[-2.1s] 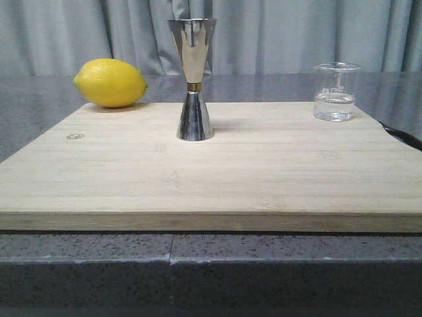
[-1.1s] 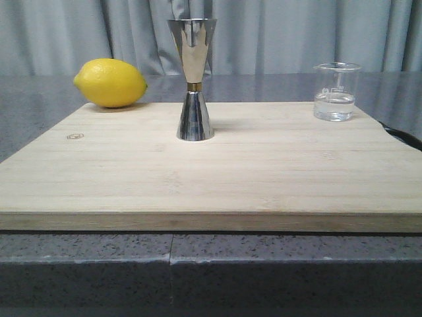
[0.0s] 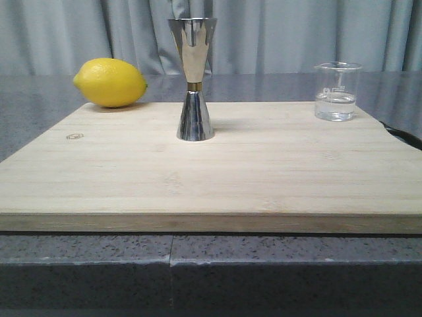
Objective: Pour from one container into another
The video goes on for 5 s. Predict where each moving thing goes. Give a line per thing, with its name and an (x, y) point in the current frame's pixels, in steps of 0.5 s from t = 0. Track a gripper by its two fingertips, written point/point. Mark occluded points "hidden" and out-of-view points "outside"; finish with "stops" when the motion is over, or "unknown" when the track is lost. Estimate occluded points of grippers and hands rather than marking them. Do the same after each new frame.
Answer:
robot's left gripper: outside outside outside outside outside outside outside outside outside (87, 24)/(97, 21) (161, 73)/(171, 76)

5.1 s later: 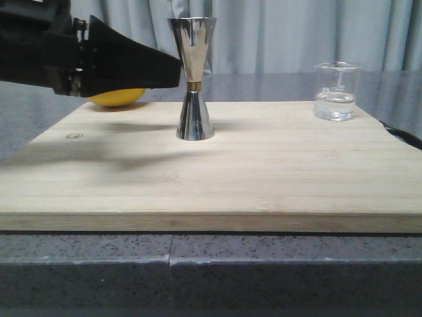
steel double-cone jigger: (193, 80) (193, 80) (194, 80) (195, 79) (197, 72) (200, 52) stops
robot's left gripper: (173, 72)/(184, 75) (225, 81)/(239, 86) (231, 87)/(240, 91) (235, 72)/(241, 75) (240, 56)/(246, 58) (244, 38)/(249, 39) stops
robot's right gripper: outside outside outside outside outside outside outside (414, 48)/outside (356, 69)/(415, 66) (336, 82)/(390, 79) (334, 85)/(372, 83)

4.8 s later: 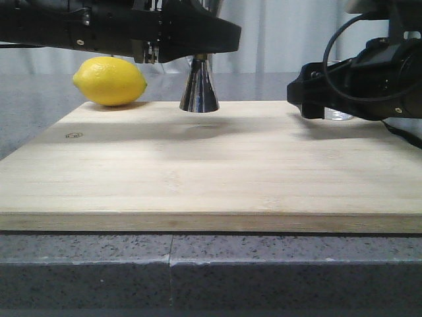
small clear glass beaker: (336, 91) (333, 91) (335, 74) (340, 48) hidden hidden hidden hidden hidden hidden hidden
robot's right gripper: (328, 87)/(377, 85) (335, 88)/(369, 87) (339, 84)/(370, 83) (347, 12)/(380, 9) outside outside outside outside outside outside outside

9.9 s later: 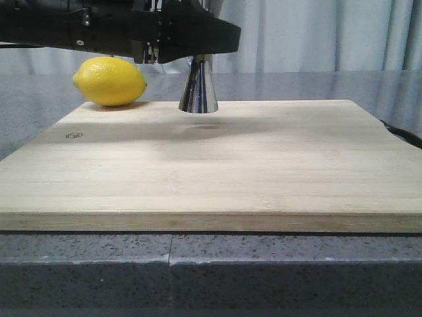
steel double-cone jigger: (201, 52) (201, 52) (201, 52) (201, 52) (201, 52) (201, 52) (201, 52) (200, 59) (199, 66) (193, 74) (192, 75)
small clear glass beaker: hidden hidden (370, 45) (343, 84) (341, 86) (340, 88) stops
robot's left gripper: (244, 37)/(250, 39) (244, 37)/(250, 39) (244, 37)/(250, 39) (244, 37)/(250, 39) (244, 37)/(250, 39) (244, 37)/(250, 39) (244, 37)/(250, 39) (244, 37)/(250, 39) (243, 55)/(248, 58) (232, 75)/(237, 79) (232, 74)/(237, 77)
robot's right gripper: outside outside (380, 46)/(415, 45) (347, 84)/(379, 82) (339, 94)/(379, 92) (344, 86)/(397, 86) (404, 118)/outside outside outside outside outside

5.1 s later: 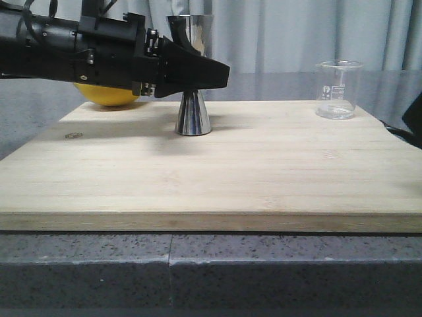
robot's left gripper: (232, 73)/(237, 77) (229, 72)/(241, 78) (196, 57)/(209, 68) outside outside outside outside outside outside outside outside

